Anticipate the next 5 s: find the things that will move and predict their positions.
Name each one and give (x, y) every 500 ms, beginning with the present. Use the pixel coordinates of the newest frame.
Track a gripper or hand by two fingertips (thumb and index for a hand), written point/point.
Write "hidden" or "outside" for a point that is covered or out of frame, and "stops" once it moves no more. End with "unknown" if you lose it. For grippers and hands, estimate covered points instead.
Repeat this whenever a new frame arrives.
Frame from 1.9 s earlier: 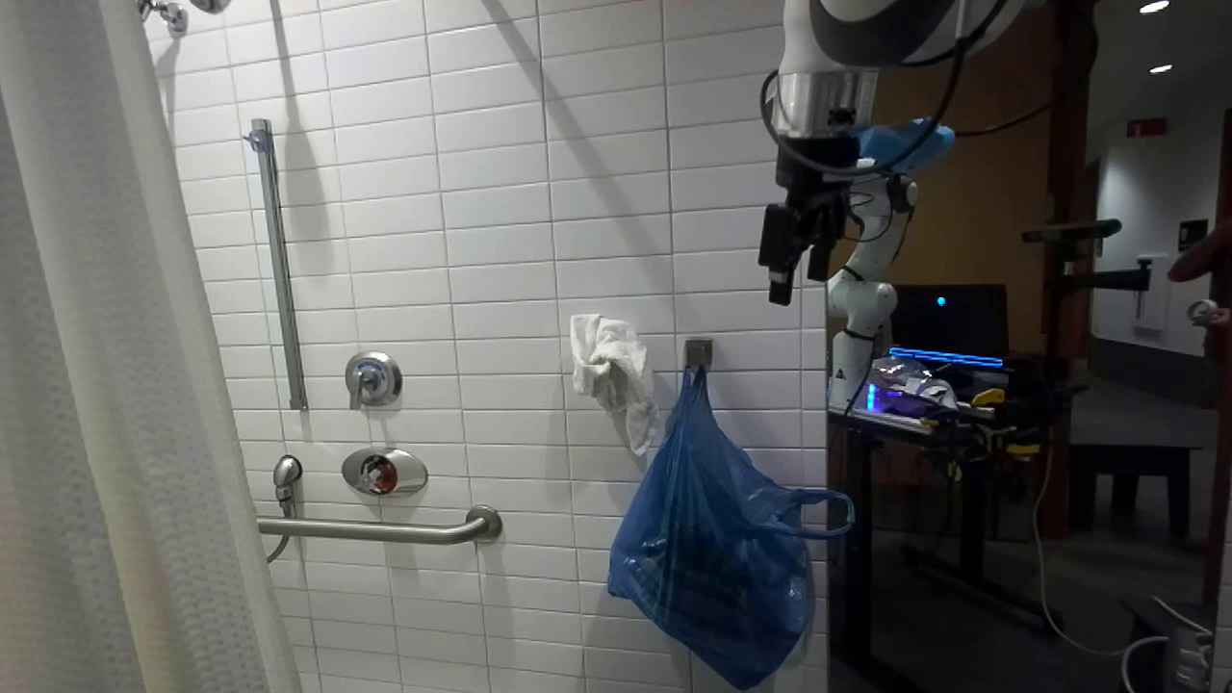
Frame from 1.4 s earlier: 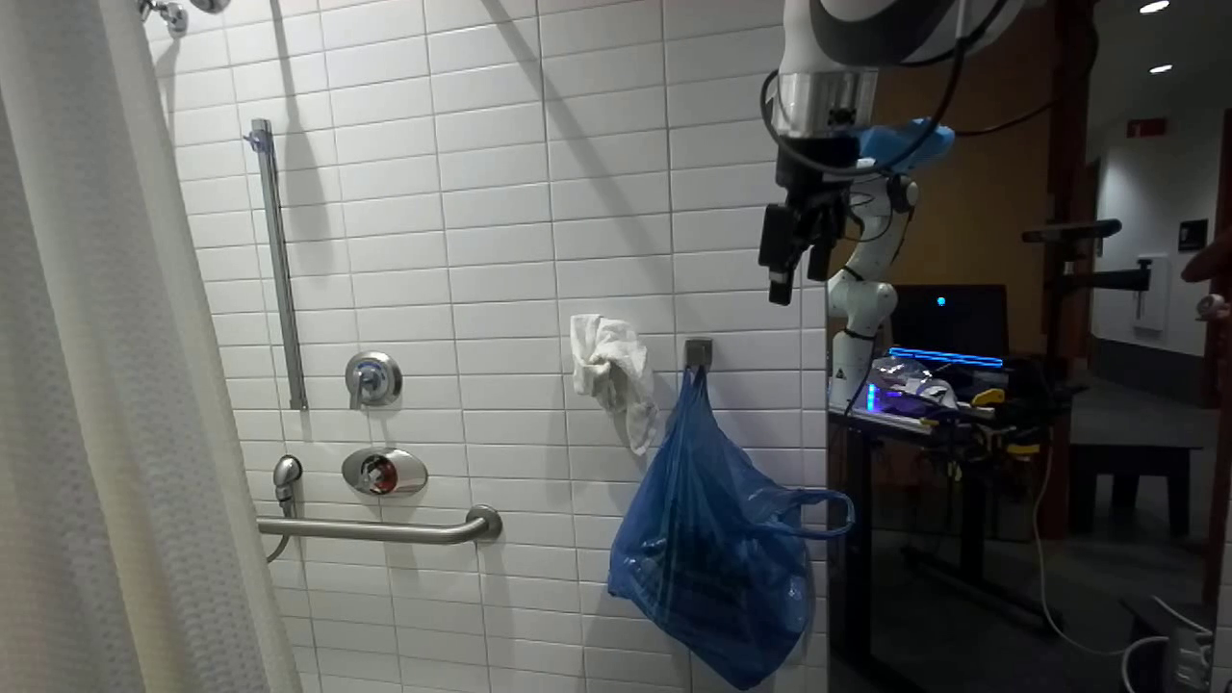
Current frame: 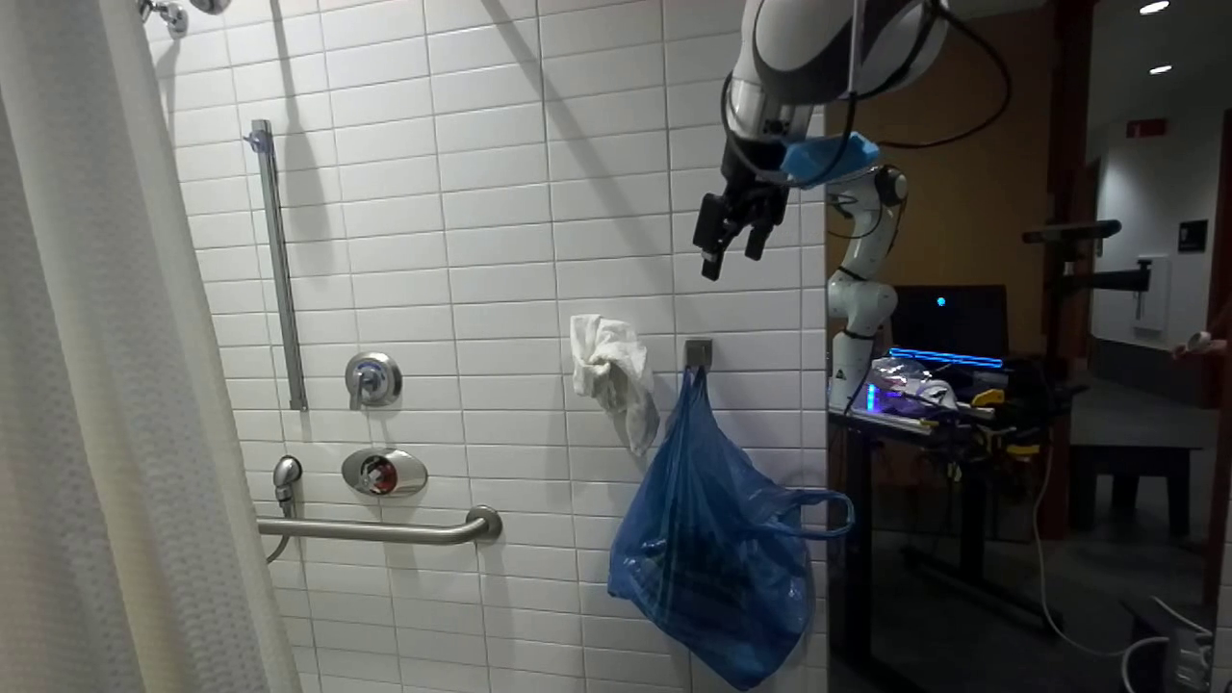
human hand: (1188, 345)/(1172, 354) (1188, 346)/(1173, 356) (1188, 347)/(1174, 357) (1185, 347)/(1172, 358) (1182, 349)/(1172, 359) (1179, 356)/(1167, 359) (1175, 361)/(1163, 362) stops
gripper: (749, 261)/(711, 280) (729, 266)/(692, 288) (701, 292)/(662, 310) (669, 314)/(625, 321) (628, 304)/(581, 298) (620, 294)/(573, 282) stops

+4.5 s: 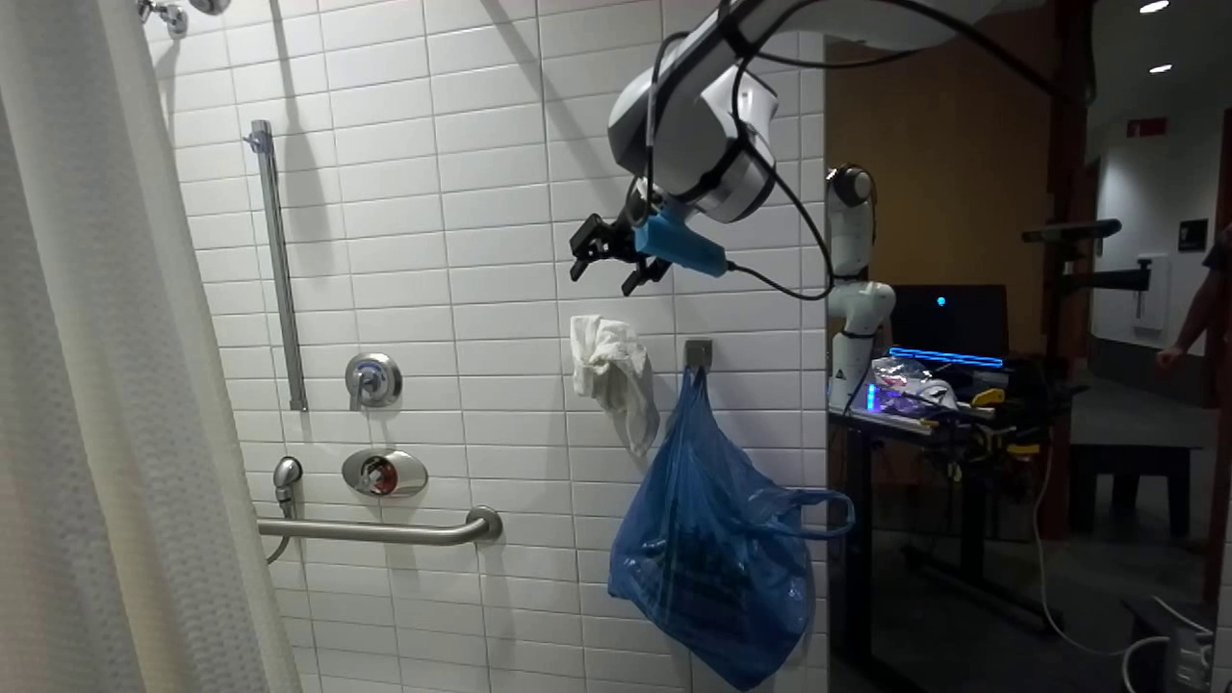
gripper: (622, 293)/(574, 280) (624, 298)/(576, 281) (632, 315)/(585, 298) (641, 321)/(593, 307) (644, 329)/(595, 317) (642, 332)/(593, 322) (645, 334)/(595, 325) (649, 335)/(599, 329) stops

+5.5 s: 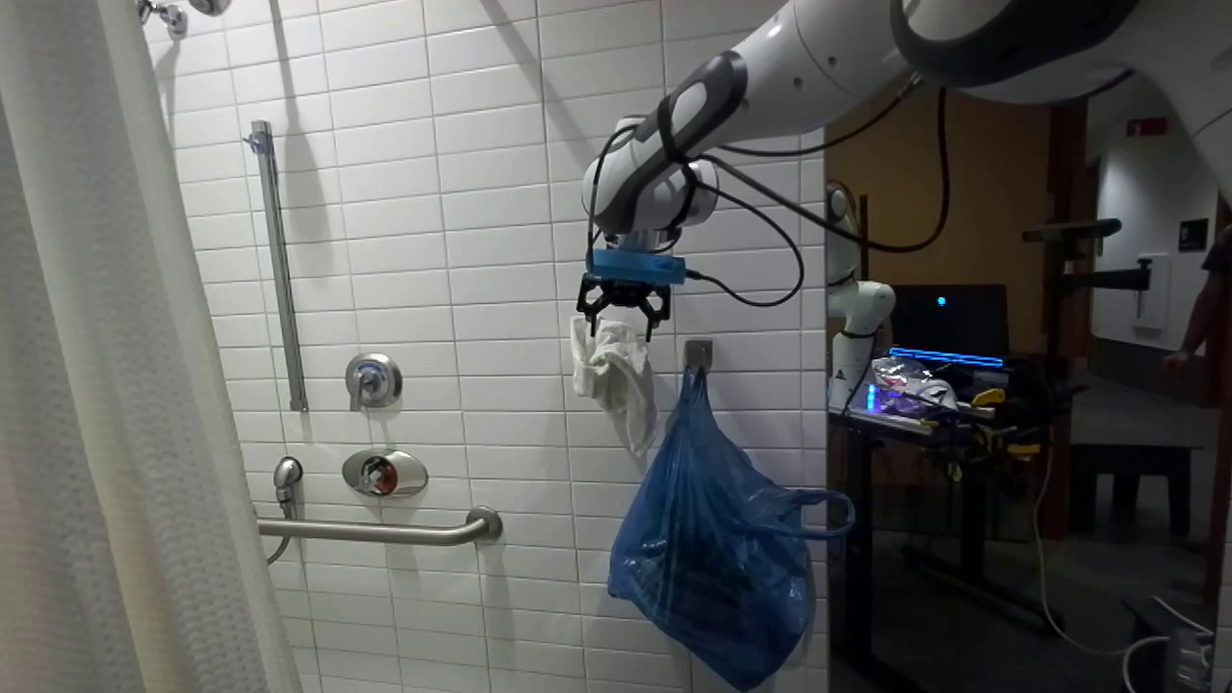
white cloth: (612, 373) (612, 373) (612, 373) (612, 373) (612, 374) (612, 375) (604, 367) (597, 359) (595, 349) (601, 336) (609, 325)
gripper: (646, 340)/(596, 335) (651, 339)/(601, 334) (647, 343)/(597, 339) (647, 352)/(596, 350) (644, 352)/(594, 351) (638, 358)/(601, 357) (620, 359)/(613, 359) (607, 346)/(603, 346) (593, 309)/(589, 308) (603, 287)/(599, 286) (607, 258)/(604, 256)

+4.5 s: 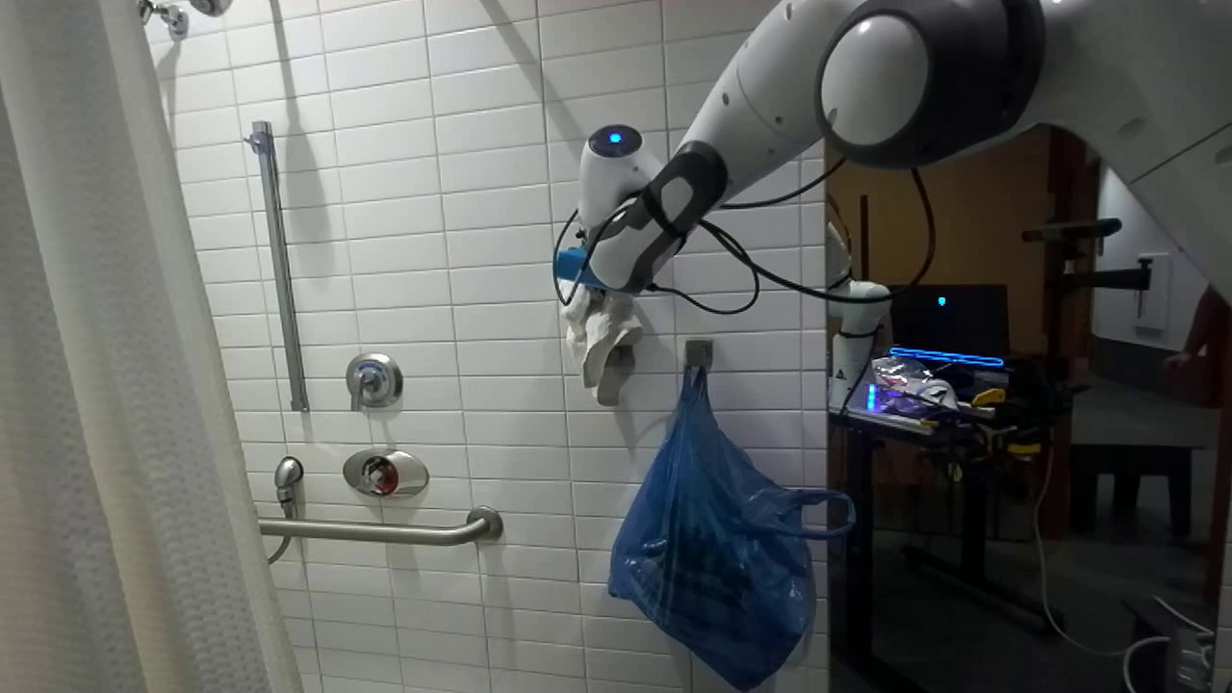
white cloth: (601, 337) (609, 325) (616, 314) (625, 306) (636, 306) (646, 305) (660, 302) (680, 295) (694, 276) (698, 243) (701, 210)
gripper: (602, 289)/(598, 288) (607, 259)/(603, 258) (617, 246)/(613, 244) (635, 238)/(631, 236) (649, 246)/(646, 244) (664, 257)/(661, 254) (684, 264)/(681, 262) (702, 258)/(699, 255) (714, 238)/(712, 235) (724, 201)/(721, 197) (720, 139)/(718, 136)

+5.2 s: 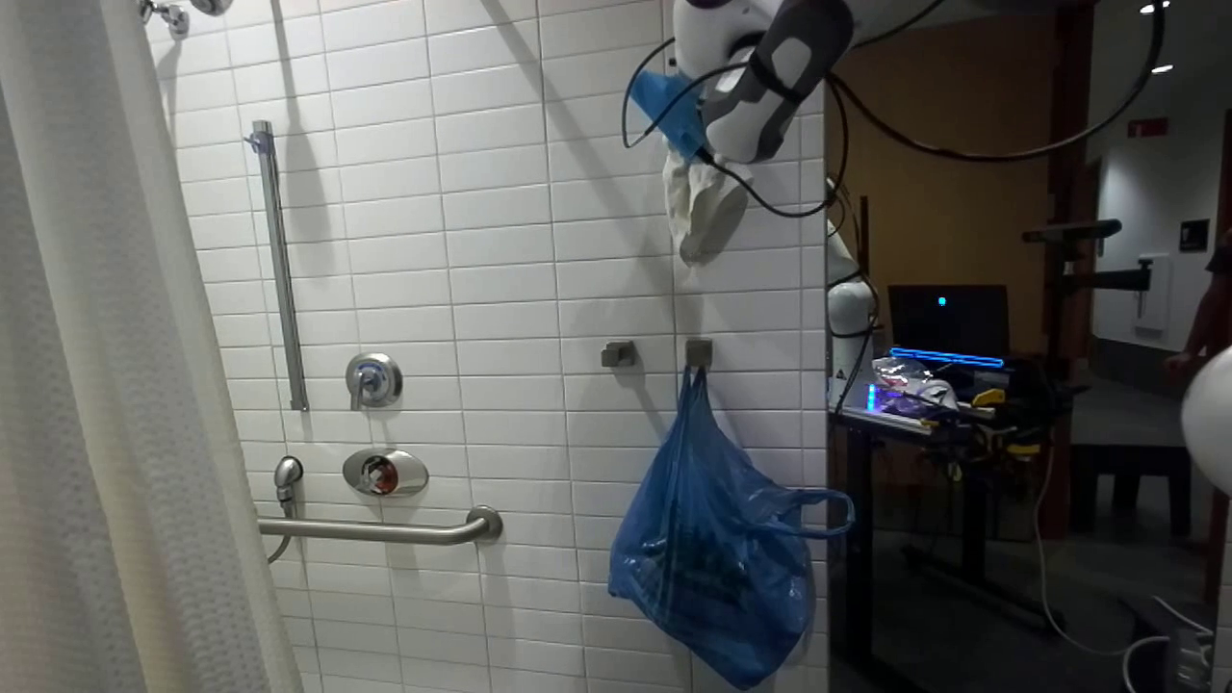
white cloth: (703, 196) (691, 196) (680, 197) (672, 200) (660, 208) (643, 229) (635, 251) (632, 273) (639, 299) (663, 303) (688, 276)
gripper: (708, 125)/(706, 122) (679, 119)/(675, 116) (688, 130)/(684, 127) (683, 130)/(680, 128) (654, 149)/(651, 148) (635, 176)/(632, 175) (626, 201)/(623, 200) (625, 220)/(621, 219) (636, 244)/(633, 242) (662, 262)/(659, 259) (697, 211)/(694, 209)

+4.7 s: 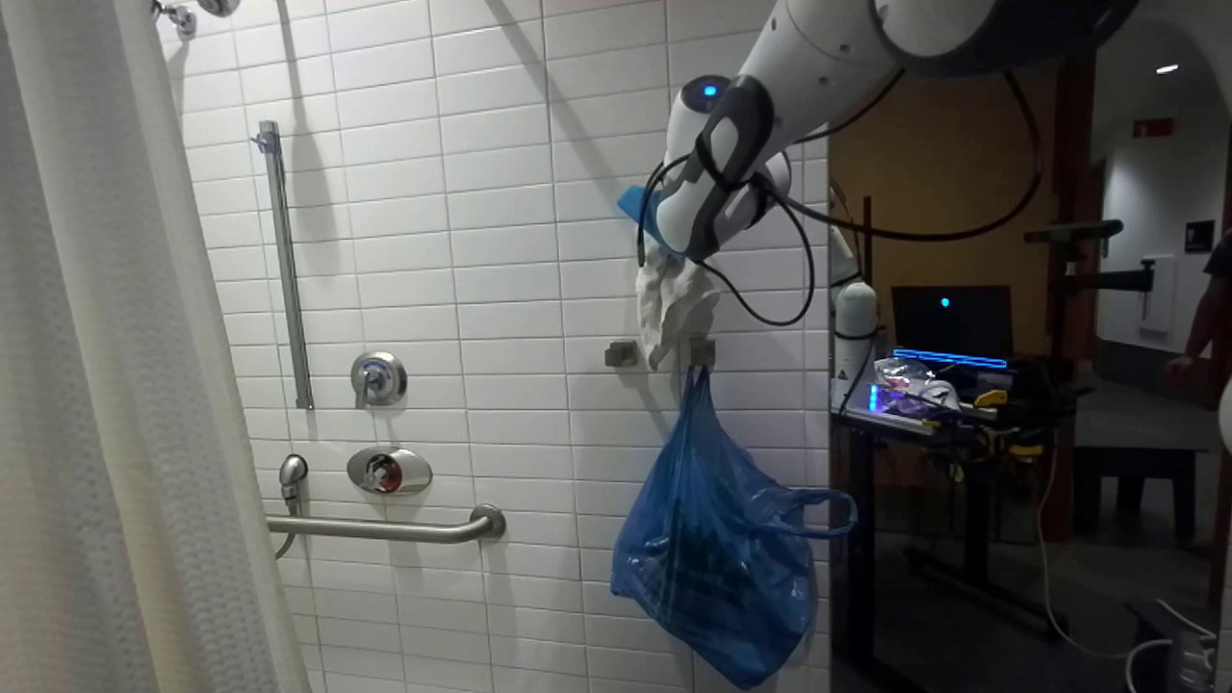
white cloth: (676, 298) (698, 256) (719, 216) (722, 206) (709, 223) (691, 247) (673, 274) (664, 289) (671, 276) (690, 240) (717, 189)
gripper: (679, 247)/(676, 244) (709, 183)/(706, 180) (727, 145)/(724, 142) (733, 128)/(730, 124) (717, 153)/(714, 150) (685, 191)/(681, 189) (664, 230)/(660, 228) (662, 233)/(659, 231) (668, 223)/(665, 220) (694, 180)/(690, 178) (725, 123)/(722, 120)

